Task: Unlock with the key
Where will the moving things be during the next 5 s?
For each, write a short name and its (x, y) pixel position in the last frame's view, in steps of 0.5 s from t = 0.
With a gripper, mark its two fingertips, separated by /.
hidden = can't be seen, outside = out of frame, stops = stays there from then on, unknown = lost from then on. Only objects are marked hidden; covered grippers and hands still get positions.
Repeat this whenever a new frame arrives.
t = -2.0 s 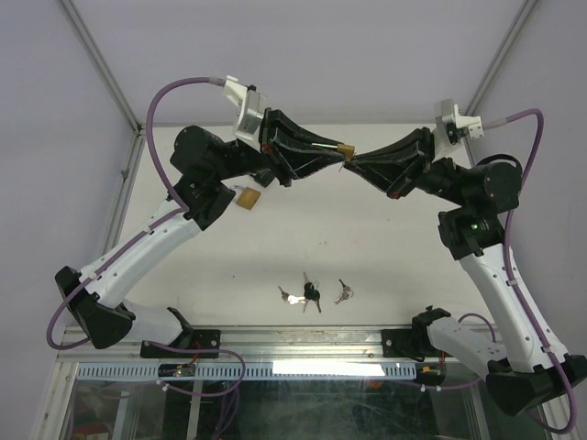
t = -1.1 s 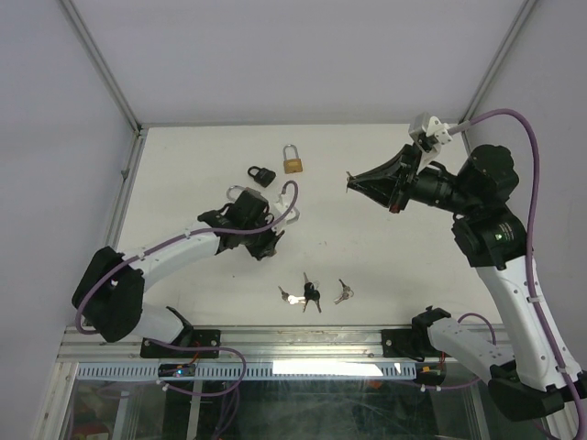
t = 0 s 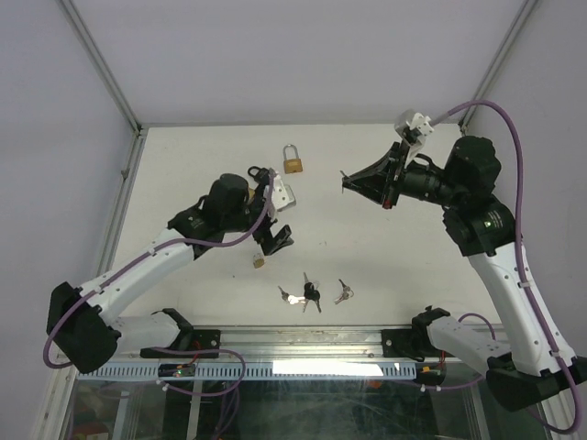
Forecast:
small silver keys on a ring: (344, 181) (329, 200) (329, 200) (329, 200) (329, 199) (328, 196) (326, 175) stops
robot's left gripper: (280, 211)/(293, 242) (322, 166)/(324, 188) (331, 190)/(330, 198) (329, 193)/(329, 198) (329, 192)/(329, 193) (323, 193)/(323, 194) (319, 166)/(319, 166) stops
robot's right gripper: (344, 180)/(344, 180) (330, 201)/(330, 201) (329, 201)/(330, 201) (329, 201)/(329, 201) (329, 200)/(330, 200) (343, 199)/(358, 173) (337, 181)/(338, 154) (320, 174)/(319, 161) (319, 175)/(319, 163) (320, 171)/(320, 166) (320, 169)/(320, 165)

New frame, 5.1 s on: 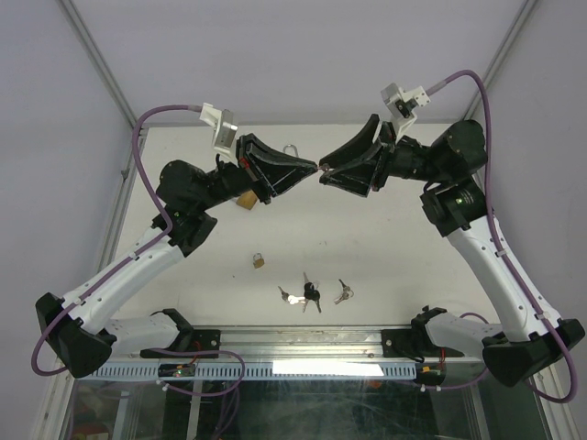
small brass padlock: (259, 260) (259, 260) (259, 260) (259, 260) (259, 260) (259, 260) (259, 260) (259, 260) hidden hidden (281, 210)
small silver keys on a ring: (324, 170) (324, 172) (324, 173) (323, 175) (322, 176) (322, 177) (323, 179) (336, 185) (348, 204) (347, 202) (342, 196)
robot's left gripper: (317, 165)/(317, 165) (317, 165)/(317, 166) (317, 165)/(317, 166) (317, 166)/(317, 166) (317, 165)/(317, 166) (317, 165)/(317, 166) (316, 162)/(320, 180) (284, 192)/(301, 221) (256, 244)/(269, 273) (256, 254)/(261, 265) (266, 259)/(266, 261)
robot's right gripper: (320, 176)/(320, 160) (321, 169)/(321, 161) (321, 169)/(321, 164) (321, 167)/(321, 166) (321, 173)/(321, 166) (320, 169)/(320, 168) (321, 170)/(321, 170) (336, 178)/(336, 177) (347, 199)/(347, 199) stops

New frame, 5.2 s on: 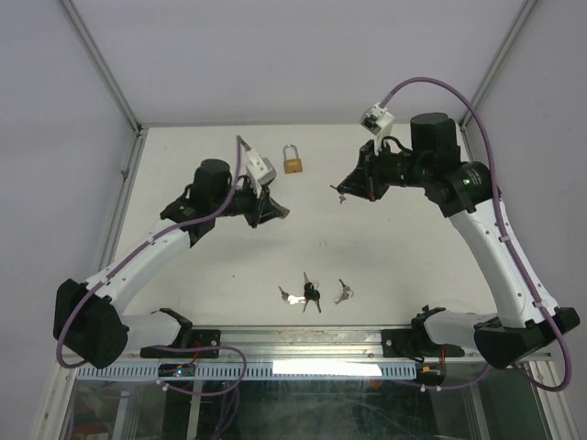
small brass padlock: (281, 210) (300, 178) (312, 173) (315, 173) (316, 172) (317, 171) (319, 171) (321, 165) (318, 166) (282, 220) hidden
small silver keys on a ring: (339, 193) (338, 190) (341, 186) (340, 185) (340, 186) (340, 186) (342, 183) (339, 179) (342, 171) (347, 172) (348, 175)
robot's left gripper: (284, 211)/(285, 212) (304, 168)/(304, 169) (316, 172)/(315, 174) (318, 170)/(318, 172) (320, 171)/(319, 173) (321, 170)/(321, 172) (322, 171)/(322, 173) (325, 162)/(324, 164) (322, 165)/(322, 167) (289, 208)/(290, 209) (252, 253)/(256, 259)
robot's right gripper: (339, 188)/(339, 188) (335, 185)/(335, 184) (342, 180)/(342, 179) (340, 179)/(340, 179) (339, 178)/(339, 178) (339, 179)/(339, 179) (339, 177)/(339, 177) (338, 171)/(338, 171) (342, 161)/(342, 161) (347, 165)/(347, 165) (347, 168)/(347, 168)

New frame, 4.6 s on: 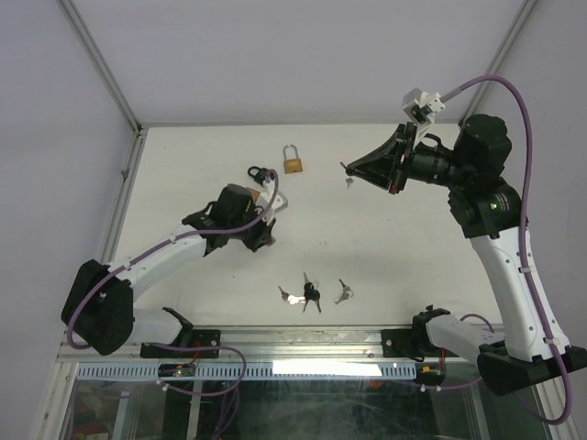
small brass padlock: (270, 238) hidden (251, 255) stops
small silver keys on a ring: (348, 173) (348, 176) (327, 193) (318, 205) (319, 207) (317, 204) (322, 193) stops
robot's left gripper: (270, 239)/(271, 240) (246, 247)/(262, 271) (296, 183)/(301, 214) (311, 190)/(309, 205) (316, 203)/(316, 204) (313, 201)/(313, 202) (318, 192)/(318, 192) stops
robot's right gripper: (347, 167)/(347, 167) (347, 169)/(347, 168) (328, 186)/(328, 186) (318, 200)/(318, 200) (317, 201)/(317, 201) (330, 205)/(336, 178) (320, 195)/(320, 183) (319, 191)/(319, 190) (319, 190)/(319, 189) (322, 189)/(322, 179) (320, 190)/(320, 187)

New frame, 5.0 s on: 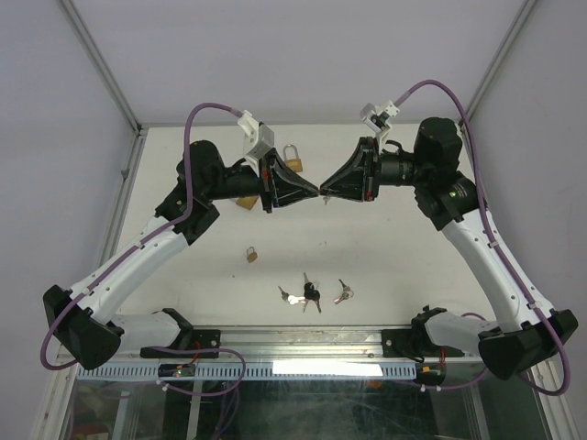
small brass padlock: (251, 255) (251, 255) (251, 255) (251, 255) (251, 255) (251, 255) hidden hidden hidden hidden (285, 182)
robot's left gripper: (319, 191)/(319, 191) (319, 189)/(319, 190) (319, 182)/(319, 182) (319, 180)/(319, 181) (319, 180)/(319, 181) (307, 172)/(313, 197) (260, 208)/(280, 231) (241, 237)/(256, 262) (245, 244)/(255, 262) (253, 254)/(254, 256) (281, 201)/(282, 203)
robot's right gripper: (320, 190)/(320, 188) (320, 190)/(320, 185) (319, 188)/(320, 180) (319, 186)/(320, 180) (319, 184)/(319, 183) (327, 178)/(327, 177) (330, 186)/(330, 185) (324, 199)/(324, 199) (324, 199)/(324, 199) (325, 198)/(325, 198) (323, 193)/(323, 193)

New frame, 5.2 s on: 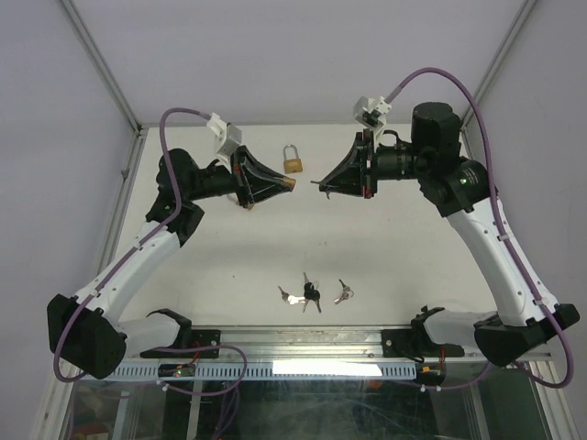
small brass padlock: (285, 182) (286, 153) (290, 155) (293, 157) (294, 157) (295, 157) (296, 156) (297, 156) (298, 154) (303, 155) (311, 160)
small silver keys on a ring: (323, 187) (318, 171) (319, 168) (319, 168) (318, 169) (319, 169) (319, 168) (320, 167) (321, 164) (326, 165) (334, 170)
robot's left gripper: (290, 182)/(291, 184) (295, 152)/(294, 155) (300, 156)/(299, 159) (303, 157)/(303, 160) (304, 158)/(303, 161) (305, 159)/(304, 161) (307, 159)/(306, 161) (308, 158)/(307, 160) (309, 156)/(308, 159) (315, 158)/(314, 161) (322, 160)/(321, 163)
robot's right gripper: (320, 186)/(320, 185) (317, 170)/(317, 170) (318, 166)/(318, 166) (318, 167)/(318, 166) (317, 168)/(317, 167) (317, 168)/(317, 167) (318, 168)/(317, 167) (317, 166)/(317, 165) (318, 163)/(318, 162) (327, 162)/(327, 162) (340, 172)/(340, 171)

